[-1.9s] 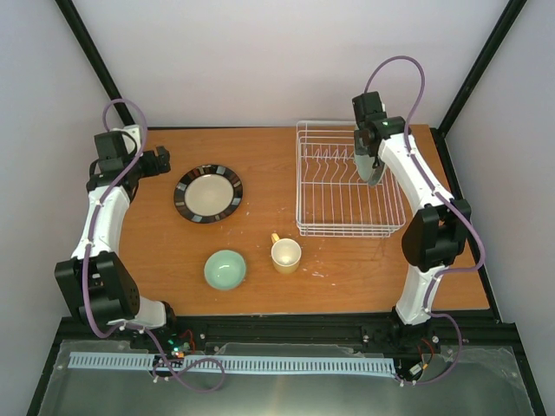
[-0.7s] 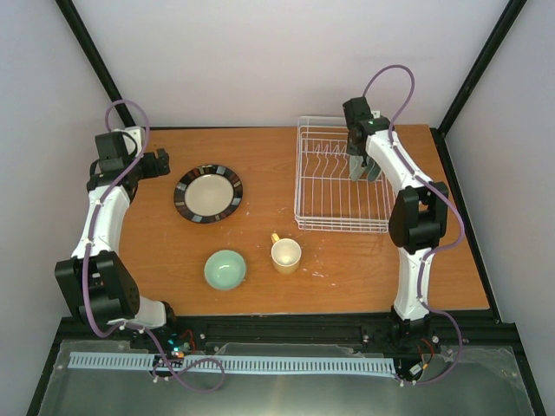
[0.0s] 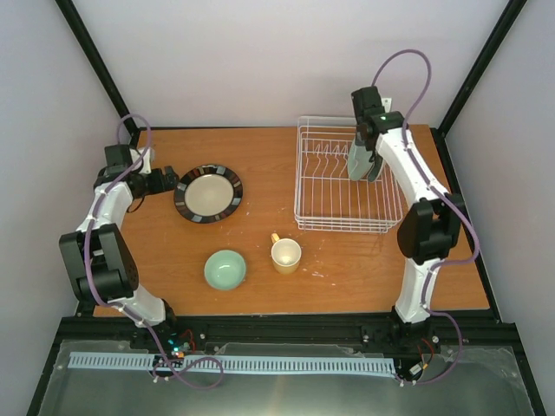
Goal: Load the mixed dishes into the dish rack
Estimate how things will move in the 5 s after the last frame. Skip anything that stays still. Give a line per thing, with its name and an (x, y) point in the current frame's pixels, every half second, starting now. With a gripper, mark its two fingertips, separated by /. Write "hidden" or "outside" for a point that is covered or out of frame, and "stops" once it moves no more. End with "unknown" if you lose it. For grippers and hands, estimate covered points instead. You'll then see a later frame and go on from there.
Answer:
robot's left gripper: (150, 185)/(177, 178) (155, 203)/(181, 194) (167, 203)/(176, 199) (178, 203)/(183, 200) (180, 199)/(181, 198) (174, 183)/(175, 182) (173, 185)/(174, 184) (176, 177)/(176, 177) (183, 183)/(183, 183) (177, 180)/(177, 180) (178, 178)/(178, 177)
robot's right gripper: (372, 135)/(390, 136) (391, 102)/(413, 105) (388, 103)/(410, 105) (386, 104)/(408, 106) (383, 105)/(404, 106) (319, 110)/(338, 108) (244, 160)/(258, 156) (230, 172)/(242, 172) (235, 175)/(246, 173) (250, 153)/(263, 152) (240, 163)/(250, 164)

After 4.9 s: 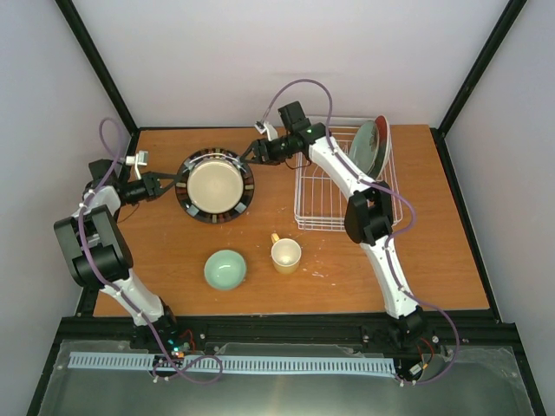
cream plate with dark striped rim: (215, 185) (213, 183) (209, 185) (216, 192) (237, 167) (304, 130) (355, 128) (353, 139) (352, 146) (349, 142) (346, 143)
robot's left gripper: (178, 178)/(178, 178) (177, 173)/(177, 173) (175, 171)/(176, 171) (176, 174)/(179, 171) (142, 155)/(156, 150) (137, 162)/(151, 157) (137, 164)/(151, 159) (137, 166)/(151, 161) stops
robot's right gripper: (241, 161)/(251, 162) (233, 169)/(240, 171) (234, 179)/(234, 179) (237, 182)/(237, 182) (250, 172)/(250, 172) (337, 109)/(338, 109) (375, 135)/(376, 135) (376, 139)/(376, 139) (366, 141)/(367, 141) (360, 136)/(361, 136) (346, 154)/(354, 154)

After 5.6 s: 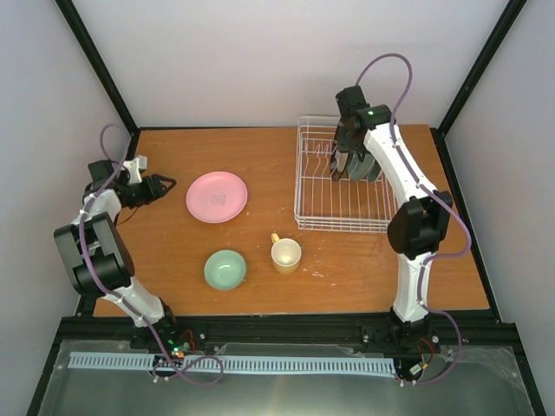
pink plate: (217, 197) (217, 197) (217, 197) (217, 197) (217, 197) (219, 196) (218, 180) (213, 148) (212, 155) (212, 160) (227, 159)
robot's left gripper: (166, 187)/(175, 182) (182, 197)/(190, 192) (183, 199)/(193, 195) (181, 200)/(192, 196) (184, 201)/(193, 196) (196, 197)/(198, 196) (195, 181)/(196, 181) (182, 145)/(183, 144) (181, 153)/(182, 153) stops
robot's right gripper: (350, 146)/(365, 146) (369, 114)/(387, 115) (366, 121)/(383, 122) (363, 123)/(380, 124) (362, 123)/(380, 124) (361, 123)/(378, 124) (343, 125)/(360, 126) (271, 138)/(282, 139) (245, 150)/(255, 151) (244, 149)/(256, 150) (224, 157)/(225, 157)

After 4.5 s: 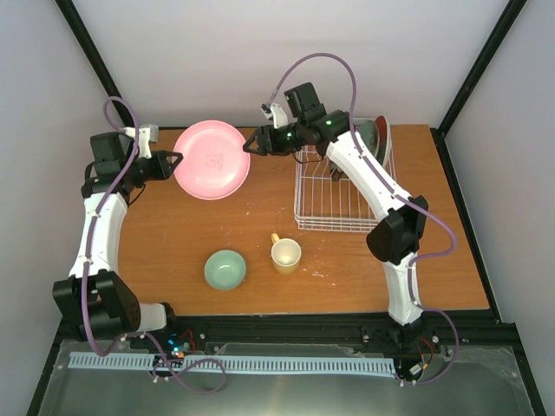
white wire dish rack: (347, 174) (347, 174) (347, 174) (347, 174) (347, 174) (347, 174) (347, 174) (347, 174) (349, 176) (357, 180) (360, 182)
pink plate: (212, 160) (226, 159) (241, 158) (320, 125) (333, 140) (333, 143) (328, 141) (325, 142) (322, 146) (327, 155) (329, 161)
robot's left gripper: (180, 156)/(181, 156) (180, 157)/(181, 157) (161, 158)/(187, 154) (140, 161)/(172, 155) (142, 166)/(173, 160) (145, 169)/(175, 163) (144, 169)/(175, 163) (148, 169)/(178, 164) (152, 170)/(181, 165) (152, 177)/(182, 172) (152, 177)/(181, 172)
robot's right gripper: (244, 149)/(257, 150) (224, 157)/(225, 157) (236, 159)/(238, 159) (344, 119)/(348, 119) (348, 137)/(351, 137) (343, 137)/(346, 137) (337, 139)/(340, 139) (328, 148)/(337, 148) (330, 155)/(332, 155) (338, 167)/(340, 167) (339, 176)/(355, 173)

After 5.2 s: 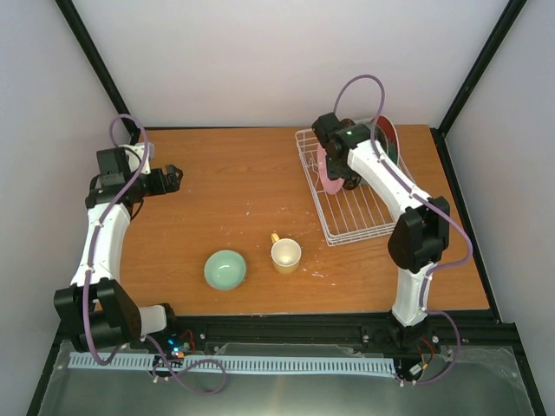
yellow mug: (285, 255) (285, 255) (285, 255) (285, 255) (282, 243) (275, 210) (272, 179) (285, 148) (297, 114) (292, 126) (287, 138)
robot's left gripper: (152, 177)/(182, 173) (188, 197)/(209, 196) (203, 189)/(211, 190) (196, 186)/(207, 188) (194, 184)/(205, 186) (196, 182)/(207, 185) (210, 171)/(220, 174) (215, 142)/(222, 140) (248, 147)/(255, 141) (252, 137)/(258, 129) (260, 142)/(265, 133)
robot's right gripper: (343, 172)/(361, 169) (350, 181)/(369, 180) (298, 231)/(311, 222) (296, 248)/(307, 237) (292, 253)/(301, 242) (291, 245)/(292, 244) (286, 169)/(287, 169) (310, 133)/(311, 133) (305, 112)/(305, 111) (298, 130)/(298, 130) (292, 135)/(292, 134)

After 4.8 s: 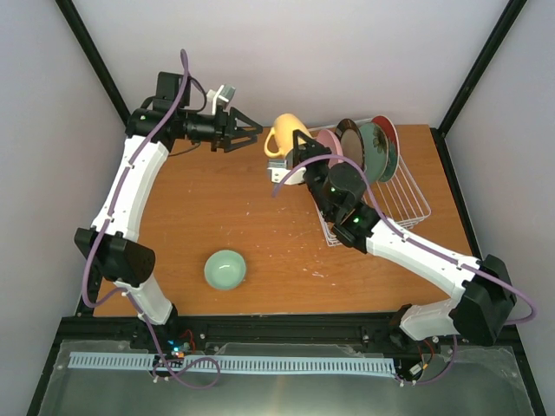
yellow mug: (289, 136) (283, 142) (284, 137) (285, 133) (287, 129) (288, 125) (293, 116) (324, 127) (371, 165) (383, 185) (388, 193)
robot's left gripper: (256, 139)/(261, 130) (264, 147)/(269, 139) (261, 139)/(268, 132) (260, 145)/(268, 137) (268, 142)/(271, 139) (270, 139)/(272, 137) (267, 126)/(269, 124) (307, 137)/(309, 137) (350, 173)/(353, 175) (366, 190)/(368, 193) (370, 194)/(371, 197)
robot's right gripper: (296, 133)/(296, 132) (289, 136)/(289, 136) (291, 132)/(291, 131) (292, 128)/(292, 128) (293, 126)/(293, 125) (292, 128)/(295, 116) (308, 134)/(319, 117) (383, 116)/(417, 111) (410, 119)/(444, 118) (452, 128)/(486, 131) (457, 125)/(494, 127)

